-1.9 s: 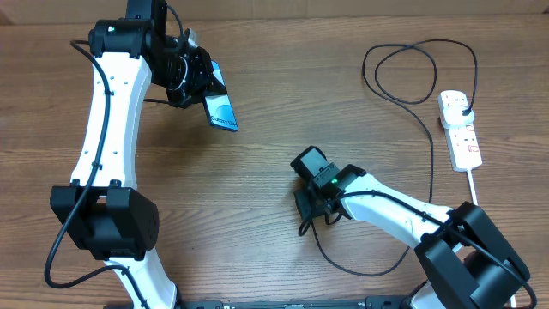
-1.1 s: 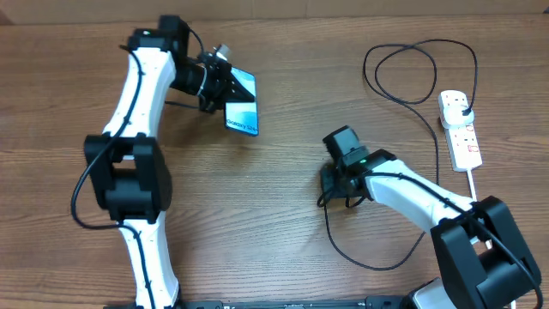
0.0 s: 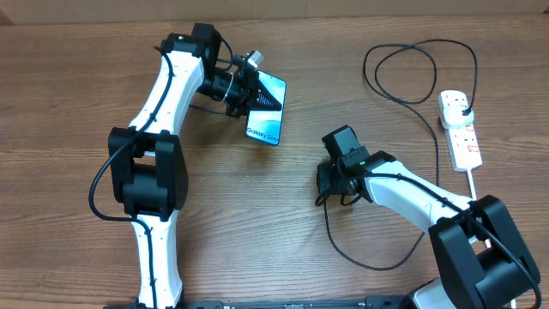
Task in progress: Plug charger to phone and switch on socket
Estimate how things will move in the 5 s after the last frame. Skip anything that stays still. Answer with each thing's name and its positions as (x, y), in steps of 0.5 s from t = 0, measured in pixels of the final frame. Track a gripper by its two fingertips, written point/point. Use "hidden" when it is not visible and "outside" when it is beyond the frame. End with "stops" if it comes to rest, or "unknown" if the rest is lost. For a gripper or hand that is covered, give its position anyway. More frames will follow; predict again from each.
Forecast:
blue-screen Galaxy smartphone: (266, 108) (265, 109) (265, 109) (265, 109) (266, 107) (267, 106) (269, 105) (271, 102) (274, 100) (277, 95) (279, 88)
black charger cable plug: (326, 174) (326, 174) (325, 172) (325, 172) (325, 172) (326, 173) (326, 173) (311, 174) (297, 174) (290, 171) (288, 165)
robot's left gripper: (279, 107)/(280, 107) (278, 109)/(279, 108) (278, 108)/(279, 108) (279, 108)/(279, 107) (279, 107)/(279, 106) (279, 107)/(279, 107) (283, 103)/(283, 103) (284, 101)/(284, 101) (290, 99)/(290, 99) (292, 85)/(292, 85) (306, 92)/(306, 92)
robot's right gripper: (322, 183)/(333, 183) (324, 182)/(329, 182) (322, 175)/(329, 175) (324, 176)/(328, 176) (324, 176)/(327, 176) (326, 175)/(326, 175) (326, 180)/(326, 180) (317, 177)/(317, 177) (296, 186)/(296, 186) (292, 176)/(292, 176) (290, 168)/(290, 168)

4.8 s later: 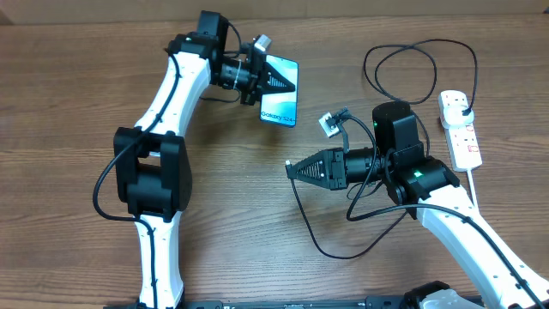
blue-screen Galaxy smartphone: (280, 91) (278, 83) (283, 79) (288, 75) (289, 71) (283, 69) (281, 67) (281, 66) (280, 65) stops
black charger cable plug: (289, 168) (287, 160) (282, 156) (277, 152) (275, 145) (277, 135) (278, 127) (278, 125) (278, 123) stops
robot's left gripper: (294, 89)/(295, 88) (290, 78)/(290, 78) (278, 76)/(279, 75) (304, 69)/(304, 68) (301, 64)/(301, 64) (299, 63)/(299, 63) stops
robot's right gripper: (291, 173)/(291, 173) (289, 166)/(289, 166) (285, 175)/(285, 175) (278, 163)/(278, 163) (280, 150)/(280, 150) (280, 139)/(280, 139) (280, 131)/(280, 131) (280, 128)/(280, 128) (280, 123)/(280, 123) (281, 117)/(281, 117) (281, 118)/(281, 118)

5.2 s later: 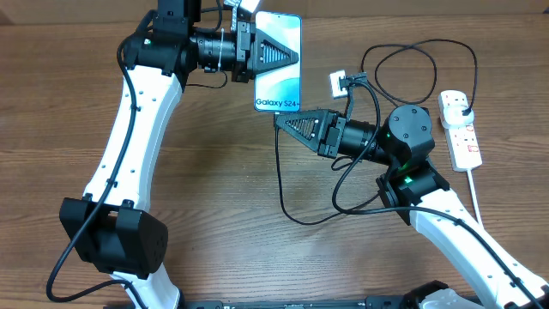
blue-screen Galaxy smartphone: (277, 62) (285, 70) (293, 78) (293, 77) (293, 78) (293, 77) (292, 76) (291, 76) (288, 78) (287, 78) (299, 91)
black charger cable plug: (276, 119) (281, 127) (287, 135) (287, 135) (287, 135) (287, 135) (286, 134) (284, 133) (282, 135) (281, 135) (290, 147)
robot's left gripper: (296, 61)/(296, 60) (310, 74)/(310, 74) (311, 75)/(311, 75) (311, 74)/(311, 74) (311, 74)/(311, 74) (311, 74)/(311, 74) (310, 74)/(311, 74) (310, 73)/(310, 73) (306, 78)/(306, 78) (306, 78)/(306, 78) (317, 88)/(317, 87)
robot's right gripper: (281, 118)/(281, 118) (298, 102)/(304, 94) (304, 142)/(305, 137) (303, 146)/(304, 145) (292, 149)/(292, 146) (285, 147)/(286, 145) (285, 142)/(285, 142) (284, 141)/(284, 141) (282, 143)/(282, 143) (283, 141)/(283, 141) (301, 120)/(304, 120)

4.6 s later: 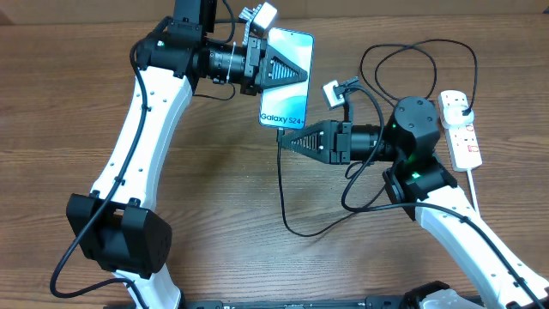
blue-screen Galaxy smartphone: (287, 78) (300, 91) (305, 94) (315, 100) (313, 100) (311, 99) (303, 112) (293, 129) (284, 146) (270, 148) (264, 151)
black charger cable plug: (280, 135) (290, 147) (292, 151) (300, 157) (299, 156) (297, 154) (291, 162) (284, 173) (276, 184) (264, 186) (260, 188)
robot's left gripper: (305, 77)/(305, 77) (317, 88)/(317, 87) (326, 96)/(326, 96) (331, 98)/(331, 98) (328, 95)/(329, 95) (325, 97)/(333, 93) (272, 76)/(293, 64) (205, 97)/(243, 83) (186, 96)/(227, 84) stops
robot's right gripper: (285, 139)/(286, 138) (302, 122)/(305, 122) (303, 123)/(304, 120) (303, 127)/(304, 126) (303, 128)/(304, 128) (303, 129)/(303, 129) (306, 144)/(306, 144) (289, 162)/(289, 162) (281, 166)/(281, 166) (267, 169)/(267, 169) (259, 171)/(261, 171)

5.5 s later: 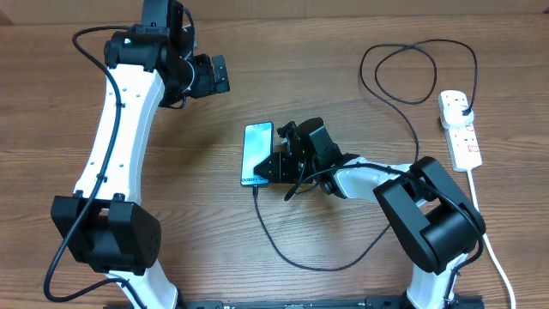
robot's right gripper: (258, 170)/(264, 171) (263, 169)/(270, 170) (299, 151)/(320, 157) (390, 129)/(424, 147) (465, 127)/(497, 156) (483, 125)/(511, 156) (478, 127)/(504, 158) (475, 130)/(500, 161) stops

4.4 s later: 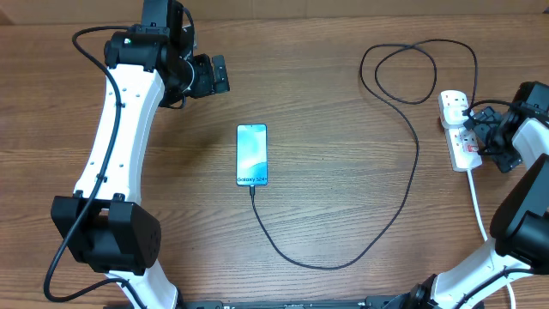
robot's right gripper: (472, 128)/(498, 158) (471, 129)/(497, 159) (468, 130)/(494, 160) (467, 131)/(492, 161) (466, 131)/(491, 162) (467, 130)/(493, 161) (483, 122)/(509, 153) (475, 126)/(500, 156) (475, 124)/(501, 155) (475, 125)/(500, 156) (472, 127)/(496, 157)

